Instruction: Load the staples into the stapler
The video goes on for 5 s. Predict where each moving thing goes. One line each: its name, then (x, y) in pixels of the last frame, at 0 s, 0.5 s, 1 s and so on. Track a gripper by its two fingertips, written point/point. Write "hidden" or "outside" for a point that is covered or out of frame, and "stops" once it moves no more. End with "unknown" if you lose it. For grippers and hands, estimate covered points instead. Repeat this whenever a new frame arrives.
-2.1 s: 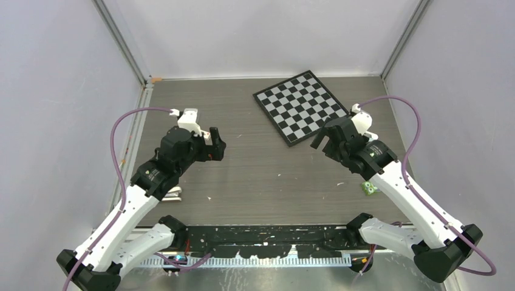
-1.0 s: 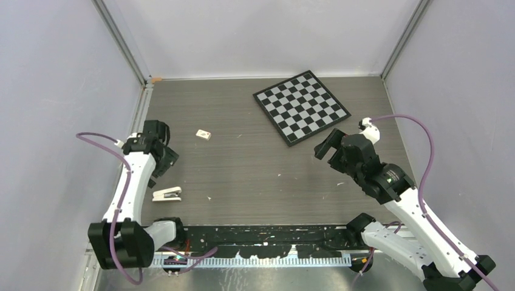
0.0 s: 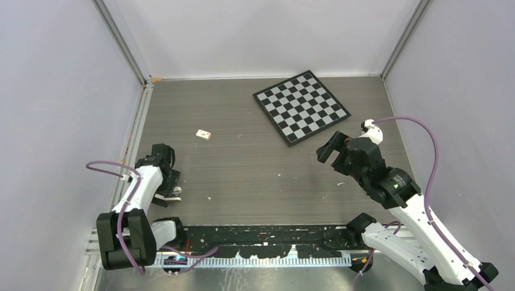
white stapler: (167, 194) (170, 192) (183, 182) (219, 166) (244, 159) (248, 160) (249, 160) (253, 156) (261, 152) stops
robot's left gripper: (166, 205)/(173, 185) (169, 198)/(173, 187) (180, 188)/(185, 179) (219, 167)/(226, 161) (241, 164)/(248, 159) (244, 164)/(251, 159) (245, 164)/(252, 159) (234, 163)/(249, 155) (236, 162)/(250, 159) (250, 162)/(259, 160) (256, 158)/(262, 156)
robot's right gripper: (319, 150)/(341, 160) (320, 152)/(342, 162) (316, 153)/(338, 164) (278, 162)/(293, 169) (254, 163)/(268, 168) (250, 165)/(262, 168) (250, 166)/(259, 168) (257, 163)/(263, 165) (265, 159)/(272, 159) stops

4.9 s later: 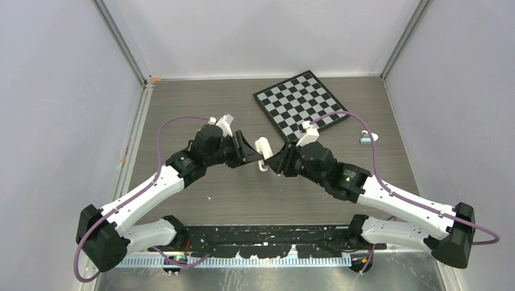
robot's left gripper: (255, 159)/(261, 156) (262, 158)/(266, 156) (259, 163)/(265, 159) (262, 163)/(266, 160) (264, 162)/(264, 161) (261, 162)/(261, 162) (259, 164)/(259, 164) (256, 162)/(256, 162) (247, 158)/(247, 159) (242, 163)/(243, 164) (240, 165)/(240, 165)
robot's right gripper: (267, 161)/(274, 161) (270, 159)/(277, 160) (270, 159)/(277, 159) (269, 159)/(276, 160) (269, 162)/(276, 162) (268, 162)/(278, 163) (264, 165)/(274, 166) (264, 165)/(271, 165) (277, 152)/(284, 152) (280, 157)/(286, 156) (279, 154)/(294, 151)

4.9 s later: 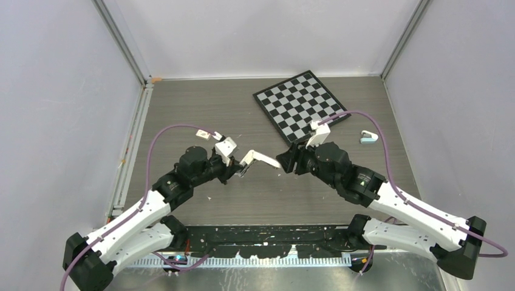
white stapler: (257, 160) (256, 150) (263, 146) (263, 144) stops
robot's left gripper: (240, 164)/(241, 165) (242, 159)/(243, 159) (255, 158)/(256, 158) (255, 159)/(255, 159) (248, 159)/(254, 159) (214, 150)/(237, 156) (200, 156)/(223, 167) stops
robot's right gripper: (278, 156)/(290, 153) (274, 152)/(290, 151) (261, 152)/(274, 154) (256, 147)/(264, 149) (258, 146)/(263, 147) (267, 141)/(273, 142) (263, 143)/(268, 143) (261, 146)/(274, 146) (291, 120)/(308, 126) (349, 119)/(366, 135) (375, 131)/(383, 151)

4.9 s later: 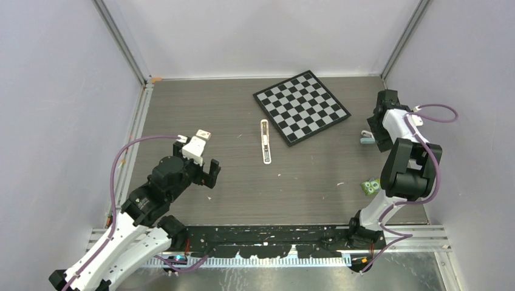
small light blue stapler: (369, 137) (369, 137) (368, 137) (353, 137) (308, 144) (282, 153) (266, 160) (262, 159) (257, 158) (253, 156) (247, 153)
robot's left gripper: (197, 155)/(221, 167) (197, 155)/(221, 167) (190, 153)/(215, 163) (194, 156)/(218, 164) (216, 161)/(234, 165) (242, 161)/(255, 162) (246, 160)/(257, 161) (247, 161)/(257, 162) (249, 161)/(255, 161) (248, 160)/(248, 160) (242, 160)/(244, 160)
robot's right gripper: (374, 131)/(383, 151) (372, 130)/(376, 150) (368, 132)/(371, 145) (357, 135)/(361, 143) (303, 137)/(310, 143) (266, 152)/(274, 156) (259, 154)/(267, 158) (252, 151)/(260, 155) (250, 151)/(258, 155) (247, 150)/(259, 155) (254, 146)/(263, 149)

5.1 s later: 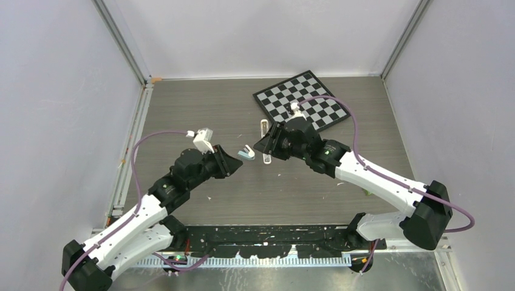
small light blue stapler: (246, 153) (246, 153) (246, 153) hidden (243, 153) (238, 154) (235, 157) (234, 158) (236, 159) (238, 162) (239, 163)
robot's left gripper: (237, 161)/(241, 161) (204, 166)/(224, 163) (196, 169)/(216, 167) (201, 173)/(220, 170) (205, 169)/(217, 160) (222, 158)/(231, 150) (228, 156)/(232, 151) (229, 153)/(230, 151) (233, 152)/(236, 153) stops
robot's right gripper: (255, 147)/(265, 150) (250, 151)/(263, 148) (244, 155)/(259, 144) (247, 160)/(257, 149) (250, 162)/(257, 156) (237, 161)/(244, 155) (233, 164)/(240, 159) (232, 167)/(246, 157) (249, 154)/(259, 150) (249, 151)/(259, 152) (244, 152)/(253, 154)

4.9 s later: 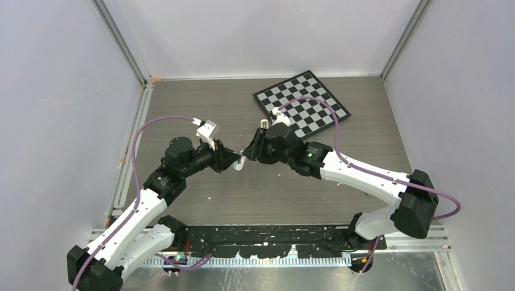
small light blue stapler: (239, 162) (239, 163) (235, 162) (240, 167) (247, 172) (248, 172) (250, 169) hidden hidden hidden (290, 157)
robot's left gripper: (235, 153)/(238, 155) (235, 153)/(238, 155) (231, 149)/(235, 151) (230, 148)/(233, 150) (244, 156)/(245, 159) (246, 157)/(247, 160) (236, 145)/(245, 156) (206, 144)/(228, 155) (195, 146)/(219, 155) (189, 147)/(214, 154) (183, 145)/(208, 145)
robot's right gripper: (245, 152)/(254, 154) (244, 152)/(250, 153) (249, 159)/(254, 161) (254, 157)/(264, 159) (248, 168)/(256, 159) (245, 180)/(249, 173) (248, 171)/(250, 167) (272, 155)/(278, 154) (289, 161)/(296, 162) (285, 159)/(298, 160) (285, 144)/(309, 149)

